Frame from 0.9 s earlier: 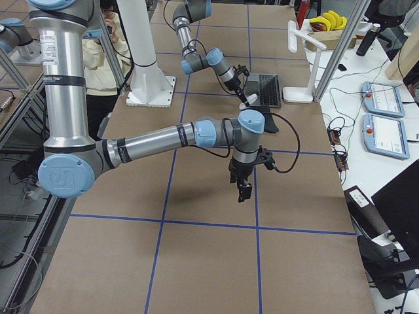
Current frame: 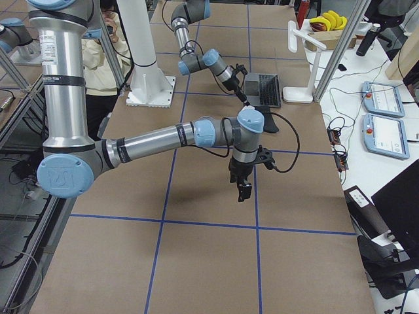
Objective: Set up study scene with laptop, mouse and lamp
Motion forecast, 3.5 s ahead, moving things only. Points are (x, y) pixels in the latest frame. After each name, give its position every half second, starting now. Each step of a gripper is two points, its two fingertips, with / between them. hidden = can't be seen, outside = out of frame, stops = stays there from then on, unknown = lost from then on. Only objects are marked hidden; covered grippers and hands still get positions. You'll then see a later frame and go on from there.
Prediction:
robot's left gripper: (246, 98)/(249, 104) (240, 86)/(242, 91) (233, 62)/(235, 69) (236, 46)/(236, 54) (247, 29)/(246, 37) (257, 11)/(256, 18) outside/(255, 5) outside/(248, 0)
robot's right gripper: (233, 184)/(241, 201) (233, 184)/(241, 202) (233, 185)/(240, 204) (233, 188)/(239, 207) (233, 188)/(238, 208) (231, 192)/(236, 213) (230, 195)/(234, 216) (229, 197)/(233, 218)

